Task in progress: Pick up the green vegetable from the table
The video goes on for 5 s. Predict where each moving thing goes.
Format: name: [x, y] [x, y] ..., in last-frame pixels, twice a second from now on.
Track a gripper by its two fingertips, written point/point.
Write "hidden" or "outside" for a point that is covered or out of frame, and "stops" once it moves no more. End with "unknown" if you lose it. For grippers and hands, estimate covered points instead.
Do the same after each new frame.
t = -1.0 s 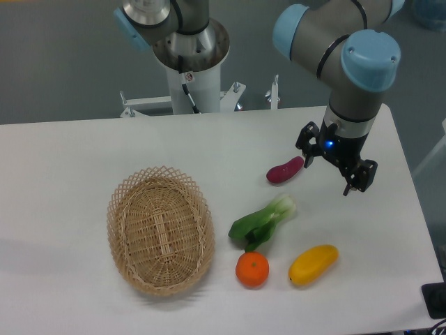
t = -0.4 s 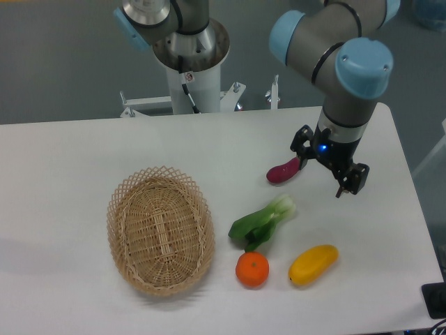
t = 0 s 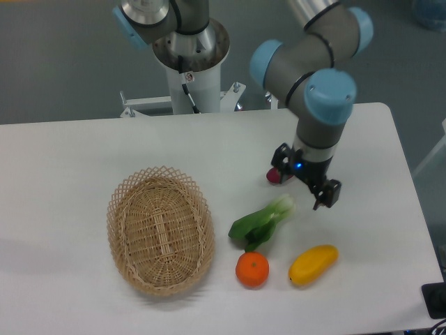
green bok choy: [262, 221] [262, 221] [262, 221] [262, 221] [263, 221] [266, 220] [269, 220] [279, 212] [279, 211] [272, 213] [268, 214]
gripper: [318, 204]/[287, 180] [298, 213]/[269, 191] [289, 219]/[261, 197] [284, 223]/[257, 201] [281, 225]/[259, 207] [277, 223]/[264, 212] [282, 222]/[269, 211] [297, 209]/[284, 198] [300, 211]/[285, 200] [288, 215]/[270, 204] [283, 217]/[265, 207]

